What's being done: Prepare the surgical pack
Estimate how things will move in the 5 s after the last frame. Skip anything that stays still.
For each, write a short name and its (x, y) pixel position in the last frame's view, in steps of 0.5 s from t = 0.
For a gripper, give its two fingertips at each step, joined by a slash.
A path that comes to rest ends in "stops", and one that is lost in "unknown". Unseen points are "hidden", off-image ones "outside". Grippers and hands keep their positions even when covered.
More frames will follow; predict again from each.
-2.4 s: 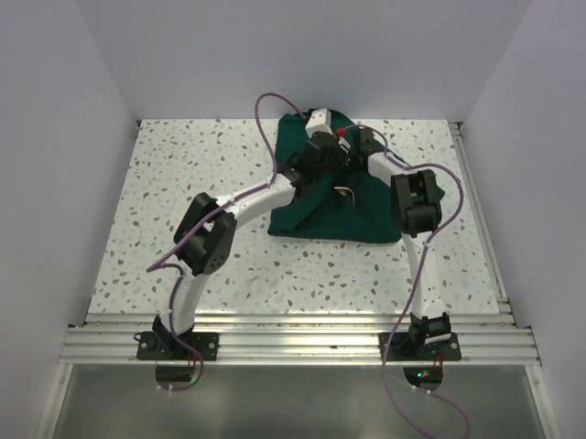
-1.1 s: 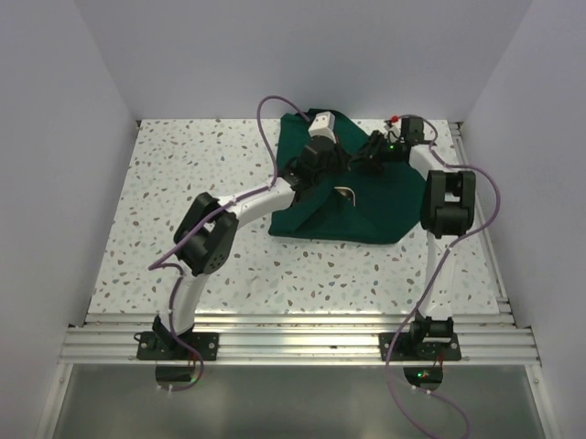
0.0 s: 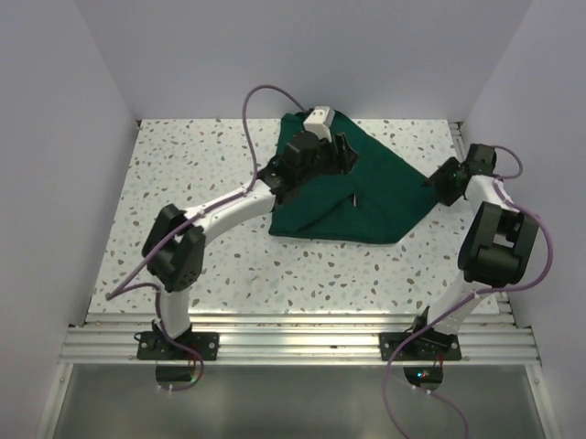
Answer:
green surgical drape: (343, 183) (343, 183) (343, 183) (343, 183) (341, 182) (336, 180) (328, 179) (324, 177) (320, 177) (315, 176) (311, 175)
robot's left gripper: (340, 154)/(357, 156) (287, 197)/(302, 198) (282, 200)/(297, 201) (281, 211)/(293, 212) (283, 220)/(288, 221) (286, 226)/(287, 226) (276, 214)/(287, 215) (265, 211)/(279, 212) (273, 214)/(276, 214) stops
robot's right gripper: (422, 185)/(432, 196) (434, 192)/(445, 204) (436, 194)/(443, 203) (437, 194)/(437, 194) (429, 185)/(429, 185) (410, 166)/(410, 166) (371, 135)/(371, 135) (352, 135)/(353, 135) (332, 137)/(332, 137) (291, 151)/(291, 151) (275, 173)/(275, 173)

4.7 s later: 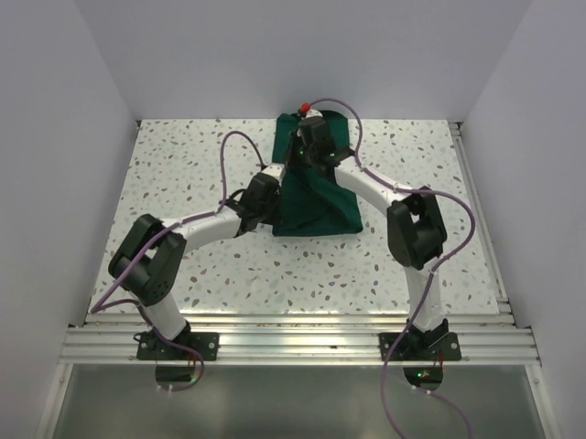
robot's left gripper: (276, 214)/(280, 214) (271, 210)/(281, 212) (249, 195)/(261, 195) (251, 189)/(267, 188) (262, 175)/(281, 172) (252, 174)/(269, 170) (258, 183)/(273, 179) (267, 182)/(268, 181) stops
robot's right gripper: (283, 160)/(283, 160) (272, 176)/(272, 176) (256, 174)/(267, 176) (281, 152)/(282, 152) (281, 181)/(281, 181) (271, 187)/(271, 187) (295, 180)/(295, 180) (338, 206)/(338, 206) (345, 229)/(345, 229) (351, 223)/(351, 223) (351, 229)/(351, 229)

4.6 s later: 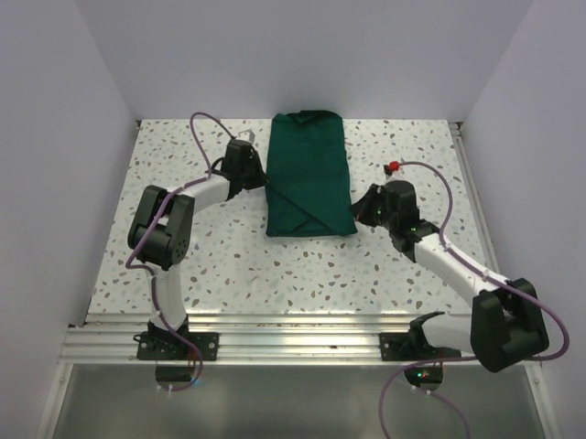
green surgical drape: (309, 175) (309, 175) (309, 175) (309, 175) (308, 176) (305, 184) (304, 196) (303, 204) stops
robot's left gripper: (266, 180)/(266, 180) (266, 180)/(266, 180) (266, 180)/(266, 180) (266, 182)/(266, 182) (267, 185)/(267, 185) (265, 199)/(265, 199) (262, 211)/(262, 211) (262, 219)/(262, 219) (239, 221)/(249, 219) (258, 164)/(260, 163) (271, 177)/(272, 177)
robot's right gripper: (350, 208)/(350, 208) (352, 238)/(352, 238) (348, 198)/(357, 201) (341, 198)/(354, 202) (337, 211)/(347, 213) (339, 227)/(348, 229) (337, 246)/(346, 248) (340, 257)/(350, 259) (347, 235)/(361, 237) (336, 182)/(336, 182) (331, 180)/(331, 180)

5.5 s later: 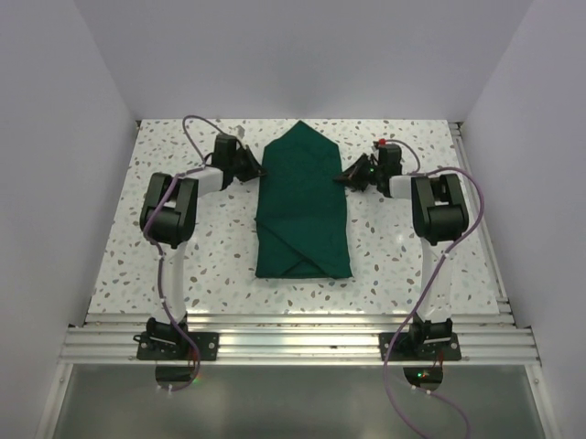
robot's left gripper: (264, 172)/(265, 172) (271, 154)/(272, 153) (265, 156)/(266, 155) (254, 150)/(261, 147) (245, 153)/(255, 150) (254, 162)/(265, 159) (258, 162)/(266, 160) (265, 161)/(266, 161) stops
robot's right gripper: (335, 179)/(335, 179) (336, 152)/(336, 152) (334, 157)/(334, 157) (333, 153)/(334, 155) (333, 146)/(339, 152) (339, 151)/(345, 157) (334, 155)/(340, 161) (335, 160)/(336, 161) (335, 160)/(335, 160) (335, 154)/(335, 154) (336, 154)/(336, 154)

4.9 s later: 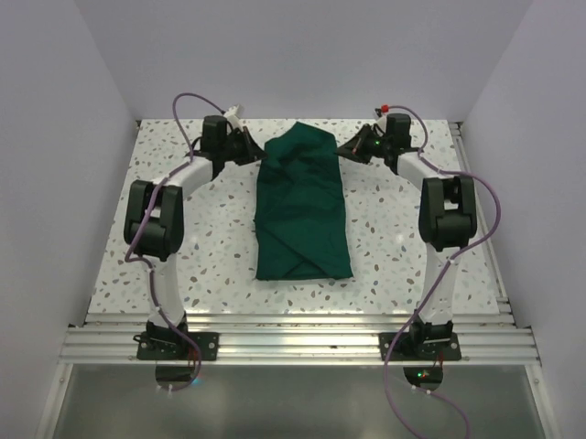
green surgical drape: (301, 207) (301, 211) (301, 216) (303, 223) (304, 240) stops
robot's left gripper: (266, 155)/(266, 155) (260, 159)/(260, 159) (259, 171)/(259, 171) (261, 185)/(261, 185) (260, 217)/(260, 217) (260, 254)/(260, 254) (245, 251)/(258, 252) (247, 238)/(262, 240) (257, 245)/(274, 250) (245, 242)/(264, 244) (235, 240)/(254, 240)
robot's right gripper: (336, 152)/(336, 152) (340, 157)/(340, 157) (346, 169)/(346, 169) (352, 178)/(352, 178) (352, 208)/(352, 208) (353, 242)/(353, 242) (352, 242)/(363, 246) (340, 217)/(359, 218) (314, 232)/(333, 233) (305, 253)/(319, 258) (300, 286)/(301, 287)

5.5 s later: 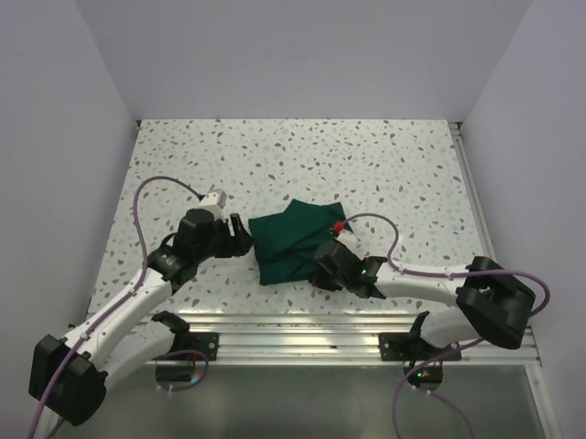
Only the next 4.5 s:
green surgical drape: (300, 241) (290, 217) (284, 206) stops
robot's left gripper: (234, 240)/(253, 240) (224, 234)/(242, 232) (223, 225)/(241, 222) (227, 214)/(244, 211) (228, 204)/(246, 201) (226, 201)/(244, 197) (225, 201)/(243, 197) (247, 225)/(263, 226) (276, 249)/(291, 255) (280, 258)/(292, 257)
robot's right gripper: (311, 279)/(311, 279) (301, 251)/(301, 251) (301, 228)/(304, 229) (288, 200)/(298, 204) (286, 199)/(295, 204) (287, 201)/(296, 207) (283, 197)/(290, 202) (288, 198)/(288, 198) stops

